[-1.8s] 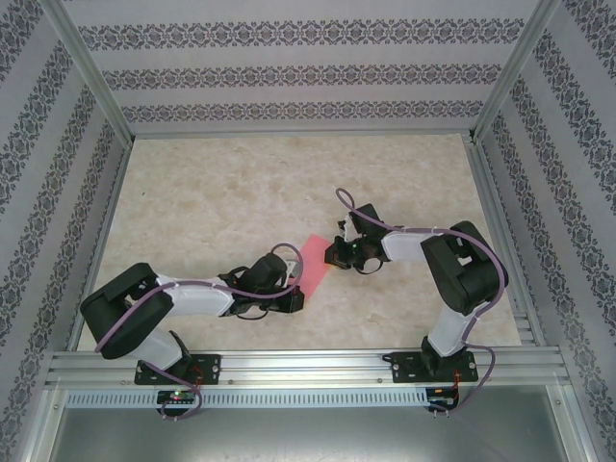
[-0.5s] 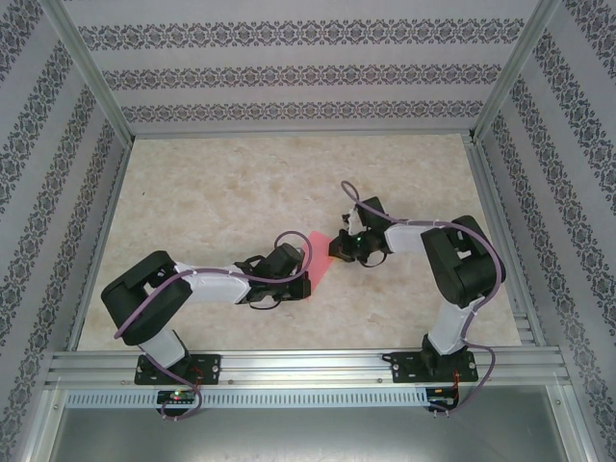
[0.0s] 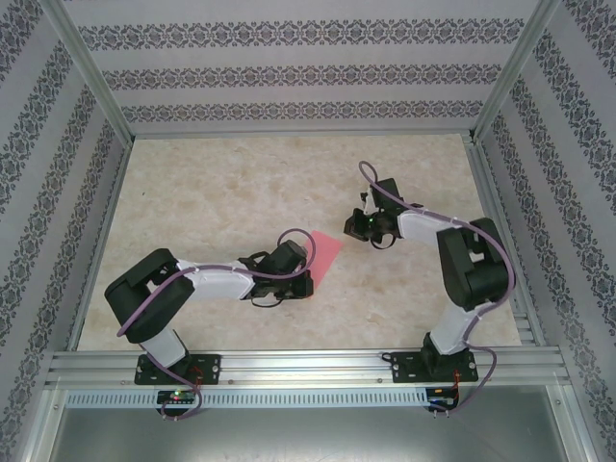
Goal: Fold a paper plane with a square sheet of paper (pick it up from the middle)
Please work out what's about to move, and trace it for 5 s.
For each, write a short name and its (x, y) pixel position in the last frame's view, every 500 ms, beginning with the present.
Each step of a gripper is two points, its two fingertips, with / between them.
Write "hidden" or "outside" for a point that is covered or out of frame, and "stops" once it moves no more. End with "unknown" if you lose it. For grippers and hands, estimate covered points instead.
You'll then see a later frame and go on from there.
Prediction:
robot's left gripper: (309, 290)/(310, 290) (273, 260)/(288, 254) (261, 272)/(282, 263) (268, 282)/(290, 273) (275, 285)/(300, 275) (278, 286)/(304, 275) (284, 286)/(310, 276) (282, 287)/(308, 278) (290, 287)/(317, 280) (289, 276)/(314, 268) (290, 279)/(312, 272)
robot's right gripper: (344, 232)/(344, 232) (326, 248)/(335, 250) (317, 245)/(328, 247) (304, 237)/(314, 239) (310, 237)/(320, 239) stops

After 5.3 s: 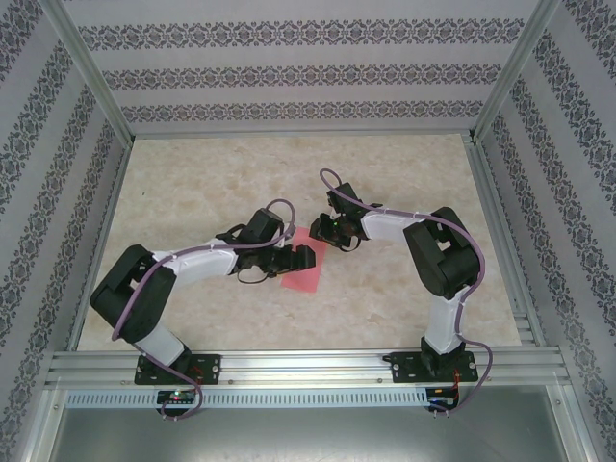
robot's left gripper: (292, 271)/(314, 265) (298, 273)/(316, 268) (299, 274)/(312, 270) (306, 269)/(319, 265) (306, 268)/(312, 266) (306, 267)/(311, 265) (306, 267)/(311, 266) (306, 267)/(312, 265) (306, 270)/(311, 268) stops
robot's right gripper: (313, 236)/(322, 240) (313, 236)/(322, 240) (313, 236)/(322, 240) (314, 238)/(323, 241) (318, 249)/(327, 252) (314, 260)/(321, 262) (317, 262)/(317, 263) stops

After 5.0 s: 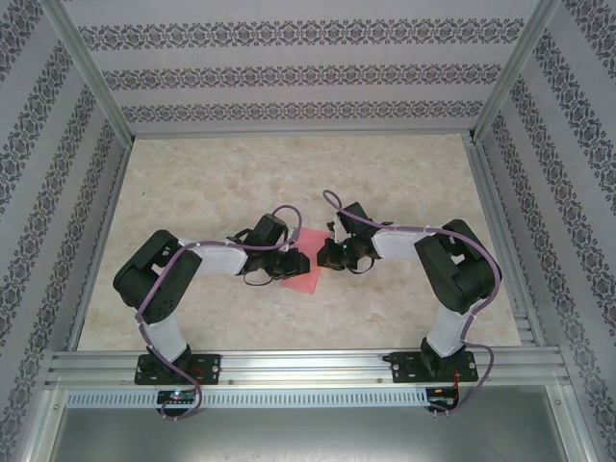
robot's left gripper: (304, 272)/(309, 271) (304, 274)/(308, 272) (303, 274)/(308, 272) (304, 273)/(308, 271) (301, 267)/(306, 265) (298, 265)/(303, 263) (291, 254)/(297, 252) (289, 245)/(295, 242) (297, 255)/(300, 254) (288, 251)/(292, 249) (299, 255)/(301, 254)

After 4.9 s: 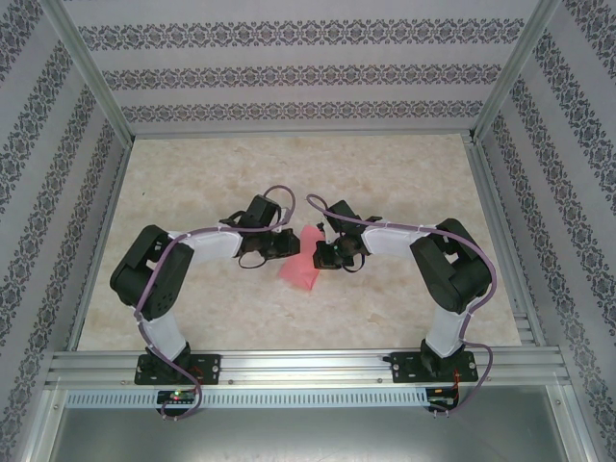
robot's right gripper: (318, 268)/(319, 268) (318, 266)/(318, 266) (310, 269)/(311, 269) (306, 278)/(306, 278) (304, 277)/(304, 277) (305, 281)/(306, 281) (311, 289)/(311, 288) (308, 277)/(309, 277) (301, 279)/(301, 279) (302, 281)/(302, 281) (309, 289)/(309, 289)

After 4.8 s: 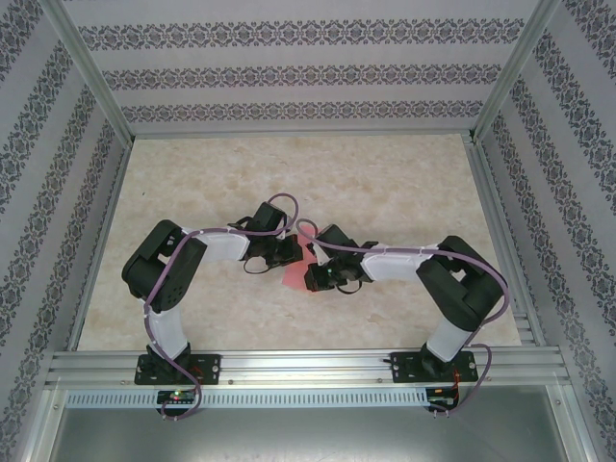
robot's right gripper: (307, 287)/(307, 287) (314, 293)/(314, 293) (303, 275)/(303, 275) (308, 281)/(308, 281) (320, 286)/(321, 286) (325, 249)/(335, 252) (319, 259)/(329, 262) (320, 258)/(322, 258) (322, 256)/(323, 257) (326, 261)/(327, 262) (330, 259)/(331, 260)

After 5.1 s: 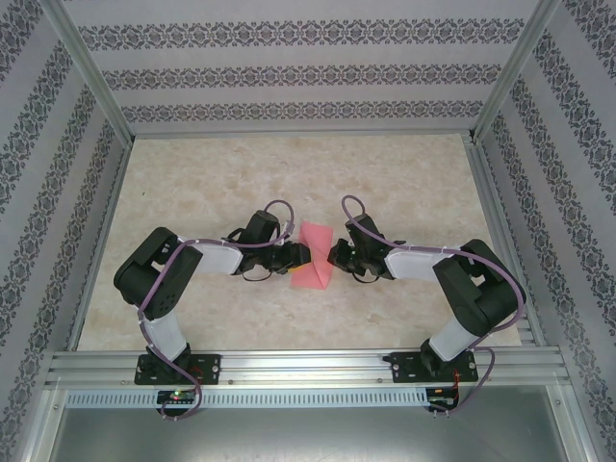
pink folded paper: (313, 256) (313, 255) (313, 253) (301, 239) (271, 207) (274, 220) (303, 236) (296, 252) (294, 250) (294, 252) (299, 254)
robot's left gripper: (303, 265)/(312, 261) (309, 261)/(318, 257) (313, 261)/(316, 260) (307, 251)/(307, 251) (279, 218)/(280, 218) (276, 238)/(276, 238) (290, 251)/(298, 257) (291, 235)/(320, 242) (225, 255)/(255, 244) (218, 257)/(245, 243) (227, 255)/(253, 242)
robot's right gripper: (329, 259)/(331, 260) (329, 259)/(331, 260) (328, 248)/(340, 255) (349, 230)/(374, 244) (361, 233)/(387, 250) (380, 237)/(405, 257) (386, 241)/(412, 260) (368, 235)/(394, 250) (286, 233)/(298, 236) (264, 252)/(273, 255) (278, 270)/(286, 270)

